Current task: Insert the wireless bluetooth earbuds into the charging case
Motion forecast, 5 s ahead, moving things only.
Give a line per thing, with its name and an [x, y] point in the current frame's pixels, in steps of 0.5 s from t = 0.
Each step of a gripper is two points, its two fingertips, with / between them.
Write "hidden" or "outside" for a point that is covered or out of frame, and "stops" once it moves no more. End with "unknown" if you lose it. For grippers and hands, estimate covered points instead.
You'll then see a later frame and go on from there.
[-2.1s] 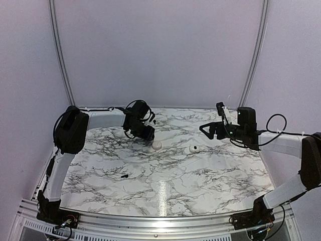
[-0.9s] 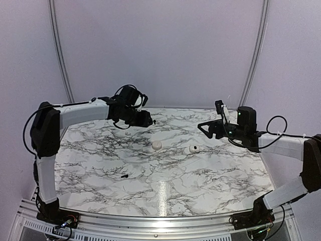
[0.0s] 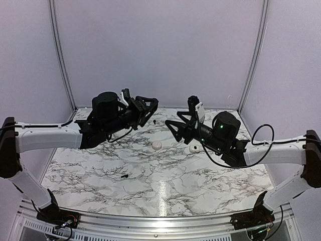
black charging case: [153, 103] [154, 104] [155, 106] [157, 107] [158, 106] [162, 109] [163, 124] [161, 137] [159, 149] [161, 146] [163, 138]
robot's left gripper: [153, 111]/[157, 102] [154, 111]/[157, 102] [156, 113]/[158, 103] [158, 114]/[161, 105] [158, 114]/[160, 104] [140, 115]/[146, 102] [141, 124]/[147, 131] [153, 142]/[155, 149] [156, 145]/[158, 151] [159, 146]/[160, 149] [160, 132]/[161, 135]
robot's right gripper: [166, 122]/[178, 114] [158, 120]/[170, 113] [154, 115]/[164, 109] [154, 113]/[160, 110] [156, 111]/[160, 109] [161, 110]/[165, 107] [163, 139]/[163, 135] [162, 153]/[162, 149] [161, 155]/[160, 151] [162, 153]/[161, 148] [163, 148]/[161, 140]

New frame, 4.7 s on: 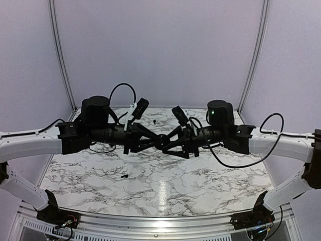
black charging case: [162, 142] [164, 135] [165, 132] [164, 133] [163, 135] [164, 137] [164, 140] [163, 139] [163, 136] [163, 133] [163, 133]
robot's left gripper: [159, 140]/[160, 142] [161, 130]/[162, 132] [161, 129]/[162, 132] [160, 127]/[163, 133] [158, 124]/[163, 129] [150, 111]/[157, 114] [155, 125]/[159, 132] [162, 133]/[164, 137] [163, 134]/[164, 136] [161, 126]/[163, 128] [162, 125]/[164, 127]
robot's right gripper: [163, 151]/[162, 142] [163, 145]/[162, 138] [164, 137]/[163, 134] [164, 139]/[164, 135] [164, 141]/[163, 138] [165, 145]/[165, 141] [166, 148]/[165, 144] [163, 147]/[162, 144] [163, 147]/[162, 144] [164, 145]/[163, 137] [164, 143]/[163, 136]

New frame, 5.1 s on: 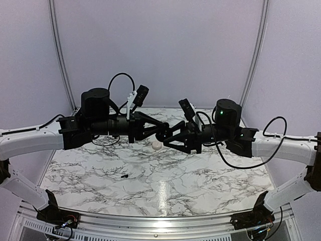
black charging case: [164, 133] [164, 134] [176, 129] [188, 125] [189, 127] [189, 128] [182, 123] [169, 115] [163, 115] [161, 117] [154, 122]
robot's left gripper: [162, 126]/[164, 127] [163, 126]/[164, 128] [146, 108]/[157, 112] [144, 110]/[156, 112] [146, 121]/[156, 122] [147, 124]/[154, 125] [143, 122]/[151, 123] [134, 110]/[149, 109] [127, 113]/[143, 112] [124, 109]/[140, 108] [120, 112]/[136, 111]
robot's right gripper: [164, 143]/[163, 136] [165, 140]/[164, 137] [173, 139]/[173, 137] [188, 131]/[189, 129] [189, 133]/[189, 132] [189, 134]/[189, 132] [186, 132]/[187, 131] [167, 115]/[169, 115] [162, 118]/[164, 118] [161, 120]/[163, 121] [153, 124]/[155, 125]

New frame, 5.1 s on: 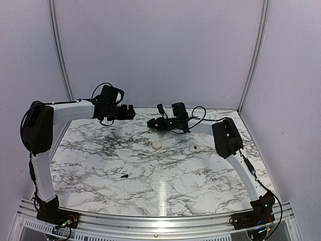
black charging case: [151, 124] [150, 129] [157, 112] [154, 117] [150, 123] [147, 131] [156, 122] [164, 113] [169, 111] [172, 114] [175, 123]
black earbud: hidden [148, 124] [148, 124] [148, 124] [145, 125] [139, 129] hidden hidden hidden hidden hidden
robot's left gripper: [118, 115]/[134, 114] [128, 117]/[138, 117] [128, 120]/[138, 120] [126, 117]/[137, 117] [124, 119]/[135, 119] [124, 121]/[134, 122] [130, 127]/[136, 129] [135, 128]/[141, 130] [137, 130]/[139, 131] [125, 129]/[127, 130] [102, 161]/[104, 160]
robot's right gripper: [151, 127]/[153, 127] [151, 132]/[153, 132] [155, 113]/[157, 113] [154, 120]/[156, 121] [148, 124]/[150, 124] [144, 133]/[146, 134] [159, 116]/[161, 117] [163, 116]/[165, 116] [169, 115]/[170, 115] [172, 117]/[173, 117] [174, 128]/[175, 127]

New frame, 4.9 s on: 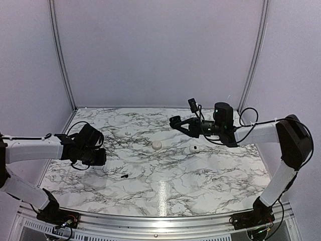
black charging case: [176, 122] [172, 130] [174, 131] [175, 132] [175, 133] [175, 133] [174, 134] [174, 135] [174, 135] [174, 134] [176, 133]
black earbud: hidden hidden hidden [105, 172] [105, 172] [105, 172] [105, 171] [105, 171] [105, 170] [106, 169] [122, 152]
robot's left gripper: [102, 160]/[105, 160] [99, 174]/[101, 173] [101, 175]/[106, 172] [105, 156]/[115, 151] [99, 158]/[110, 164] [100, 166]/[106, 175] [100, 164]/[105, 173] [105, 164]/[109, 169] [105, 165]/[108, 169] [105, 166]/[108, 168] [107, 158]/[109, 159]
robot's right gripper: [175, 127]/[176, 126] [174, 137]/[174, 134] [176, 138]/[176, 135] [176, 138]/[176, 136] [176, 139]/[176, 136] stops

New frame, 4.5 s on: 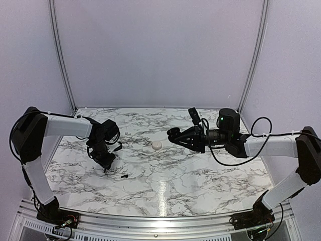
black charging case: [174, 135] [176, 133] [178, 131] [179, 130] [178, 129] [177, 129] [176, 128] [176, 128] [176, 128] [176, 126] [174, 125]
black earbud: [105, 170] [121, 153] [137, 136] [147, 126] hidden hidden hidden hidden hidden hidden hidden
robot's left gripper: [105, 166]/[108, 168] [106, 160]/[108, 161] [126, 115]/[128, 116] [155, 122]/[157, 125] [169, 127]/[171, 131] [176, 125]/[177, 128] [176, 123]/[178, 126] [176, 122]/[178, 125] stops
robot's right gripper: [175, 141]/[175, 139] [175, 141]/[175, 138] [177, 137]/[177, 133] [178, 141]/[178, 136] [176, 139]/[177, 134] [174, 138]/[176, 132] [173, 137]/[175, 132] [174, 136]/[175, 131] [173, 135]/[175, 131] [173, 134]/[175, 130] [172, 132]/[173, 128]

